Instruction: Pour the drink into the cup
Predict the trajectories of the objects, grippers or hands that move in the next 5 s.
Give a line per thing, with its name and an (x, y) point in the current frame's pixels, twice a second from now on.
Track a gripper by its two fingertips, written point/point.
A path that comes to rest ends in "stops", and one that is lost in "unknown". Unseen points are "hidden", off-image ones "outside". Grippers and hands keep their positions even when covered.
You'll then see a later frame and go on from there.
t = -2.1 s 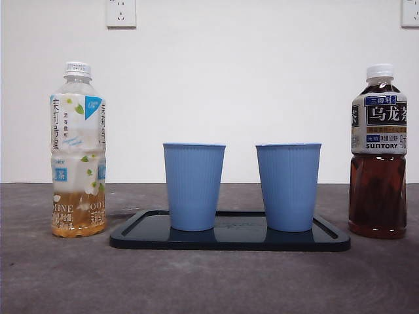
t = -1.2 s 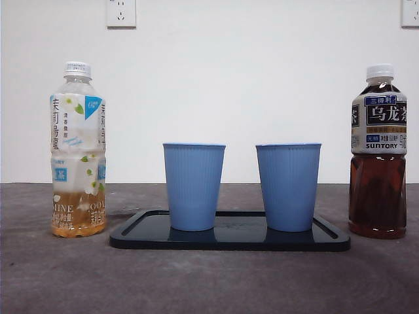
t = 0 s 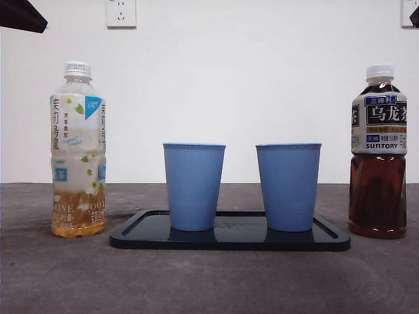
dark oolong tea bottle: (378, 155) (378, 155) (378, 155) (378, 155) (378, 155) (378, 155) (379, 155) (382, 150) (389, 130) (394, 116) (388, 112)
left gripper: (47, 23)/(43, 32) (62, 5)/(30, 51) (60, 11)/(24, 64) (61, 12)/(24, 67) (62, 11)/(25, 67) (62, 11)/(25, 67) (62, 11)/(25, 67) (62, 11)/(25, 67) (61, 11)/(25, 66) (60, 9)/(24, 64) (54, 0)/(19, 45)
right gripper: (410, 18)/(414, 27) (392, 2)/(418, 47) (391, 9)/(418, 60) (379, 63)/(418, 99) (357, 111)/(415, 131) (345, 128)/(399, 142) (347, 137)/(384, 147) (353, 134)/(376, 140) (360, 120)/(382, 125) (376, 128)/(393, 130) (379, 135)/(392, 133)

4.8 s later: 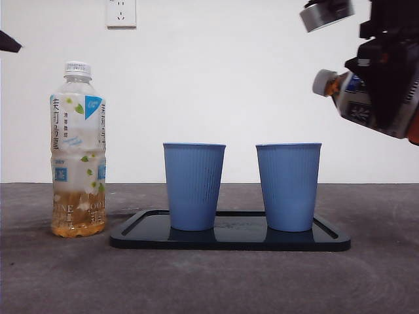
dark oolong tea bottle: (394, 109) (380, 115) (380, 98) (382, 87) (381, 80) (384, 112) (375, 137) (380, 149) (384, 153) stops
left gripper: (56, 0)/(20, 48) (52, 0)/(18, 40) (56, 0)/(20, 34) (56, 0)/(21, 34) (59, 2)/(24, 45) (64, 8)/(28, 61) (64, 9)/(27, 63) (63, 12)/(25, 64) (63, 13)/(25, 65) (63, 13)/(25, 65) (56, 30)/(12, 74)
right gripper: (383, 129)/(397, 129) (373, 143)/(386, 138) (379, 127)/(389, 123) (374, 112)/(387, 110) (360, 88)/(379, 92) (350, 99)/(374, 106) (345, 123)/(369, 129) (352, 133)/(376, 139) (355, 138)/(379, 143) (354, 140)/(384, 145) (356, 129)/(405, 134)

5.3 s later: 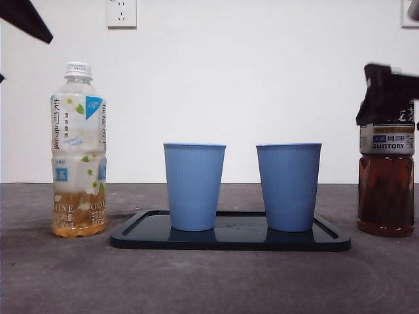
jasmine tea bottle with white label: (78, 154) (78, 154) (78, 154) (78, 154) (79, 154) (73, 151) (61, 136) (65, 121) (77, 113) (77, 109) (77, 107)
left gripper: (51, 41)/(3, 79) (66, 75)/(12, 101) (89, 120)/(28, 135) (118, 138)/(63, 148) (115, 148)/(90, 152) (108, 147)/(87, 149) (98, 135)/(78, 136) (98, 129)/(82, 129) (105, 132)/(92, 130) (95, 135)/(86, 129) (93, 136)/(86, 128)
right gripper: (357, 122)/(417, 127) (387, 63)/(418, 88) outside outside outside outside outside outside outside outside outside

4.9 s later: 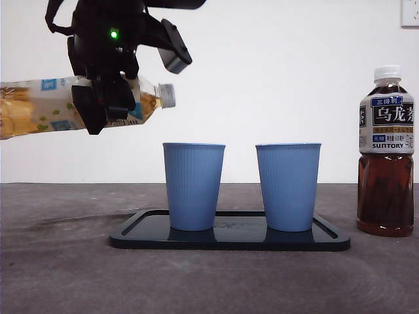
jasmine tea bottle with white label: (76, 106) (80, 110) (84, 109) (83, 107) (84, 69) (84, 61) (85, 118) (93, 149) (92, 153) (86, 154) (86, 154)
left gripper: (94, 134)/(86, 127) (92, 141)/(88, 133) (94, 141)/(90, 132) (97, 138)/(91, 131) (108, 90)/(94, 90) (113, 70)/(93, 76) (115, 117)/(95, 121) (126, 145)/(101, 148) (123, 129)/(82, 135) (89, 66)/(29, 81) (56, 0)/(20, 15)

